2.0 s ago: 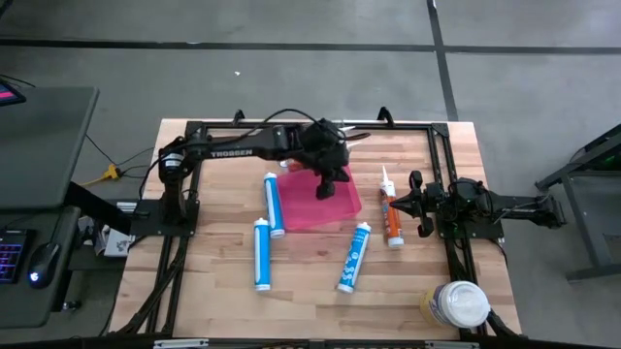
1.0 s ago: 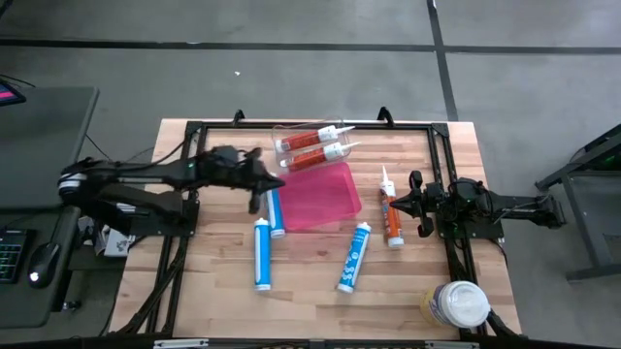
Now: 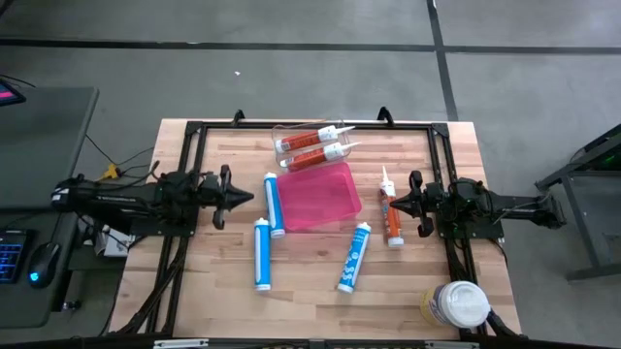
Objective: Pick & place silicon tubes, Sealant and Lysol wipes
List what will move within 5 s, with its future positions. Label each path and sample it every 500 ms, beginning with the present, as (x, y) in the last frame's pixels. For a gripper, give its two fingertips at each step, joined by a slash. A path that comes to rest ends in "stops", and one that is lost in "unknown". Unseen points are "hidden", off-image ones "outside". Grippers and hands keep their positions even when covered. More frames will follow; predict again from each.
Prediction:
robot's right gripper: (390, 205)/(390, 204) (390, 205)/(390, 204) (390, 205)/(390, 204) (390, 205)/(390, 204) (390, 205)/(390, 204) (390, 205)/(390, 204) (390, 205)/(390, 204) (390, 204)/(390, 203) (391, 199)/(391, 199) (392, 181)/(392, 181) (397, 181)/(401, 179)

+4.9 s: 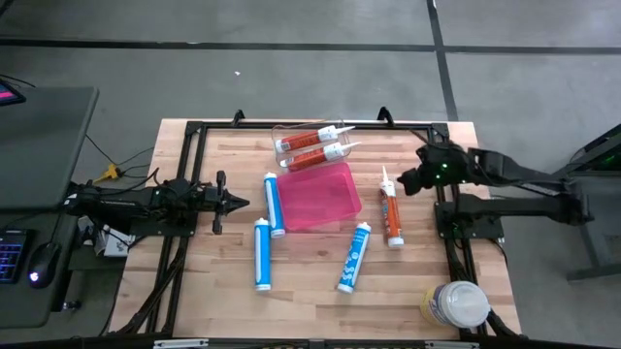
orange sealant tube with white nozzle: (391, 209) (391, 209) (391, 209) (391, 209) (391, 209) (391, 209) (391, 203) (390, 194) (390, 186) (381, 153) (364, 133)
robot's right gripper: (398, 180)/(400, 179) (387, 193)/(399, 190) (389, 199)/(404, 195) (384, 202)/(399, 199) (383, 201)/(398, 198) (382, 200)/(397, 198) (380, 202)/(394, 200) (382, 197)/(393, 194) (381, 178)/(392, 176) (378, 141)/(388, 142) (362, 118)/(370, 121)

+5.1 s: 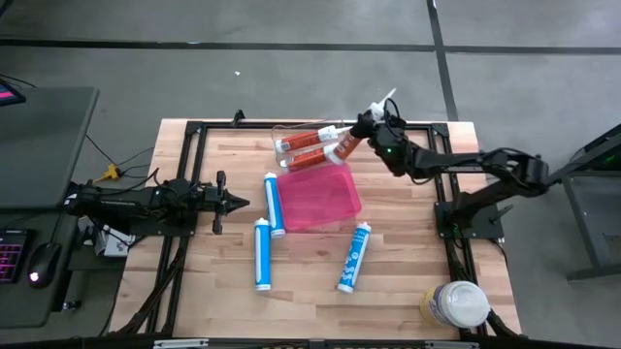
orange sealant tube with white nozzle: (360, 130) (352, 113) (345, 115) (343, 119) (343, 121) (328, 123) (320, 128) (318, 133) (310, 142) (309, 147) (309, 152)
orange sealant tube with white nozzle: (316, 156) (316, 156) (316, 156) (318, 159) (318, 159) (315, 160) (311, 165) stops
clear plastic container: (310, 144) (310, 144) (310, 144) (310, 146) (310, 146) (307, 148) (303, 152) stops
robot's right gripper: (360, 116)/(367, 119) (351, 102)/(359, 105) (344, 103)/(352, 106) (342, 106)/(351, 109) (342, 109)/(350, 112) (327, 109)/(335, 113) (320, 115)/(328, 119) (318, 120)/(327, 123) (314, 124)/(324, 127) (313, 129)/(325, 130) (312, 130)/(326, 126)

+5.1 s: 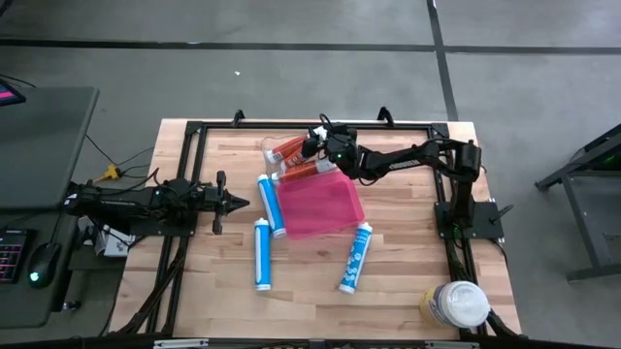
robot's right gripper: (312, 130)/(326, 126) (315, 131)/(327, 130) (310, 126)/(321, 128) (316, 119)/(327, 120) (328, 116)/(340, 117) (333, 110)/(346, 109) (331, 138)/(341, 130) (356, 171)/(363, 159) (380, 179)/(389, 168) (385, 191)/(390, 185) (387, 198)/(388, 198)

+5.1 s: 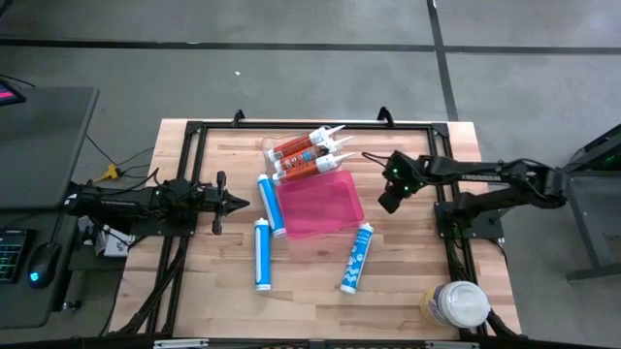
robot's right gripper: (386, 197)/(386, 197) (375, 197)/(375, 197) (376, 202)/(376, 202) (388, 202)/(388, 202) (393, 208)/(393, 208) stops

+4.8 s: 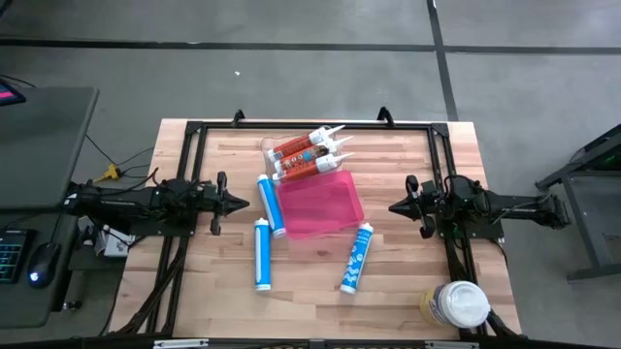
robot's left gripper: (249, 205)/(249, 205) (248, 200)/(248, 200) (244, 196)/(244, 196) (252, 205)/(252, 205) (259, 226)/(259, 226) (271, 241)/(271, 241) (268, 244)/(273, 245) (252, 250)/(271, 251) (255, 259)/(274, 260) (254, 269)/(272, 268) (254, 268)/(265, 268)

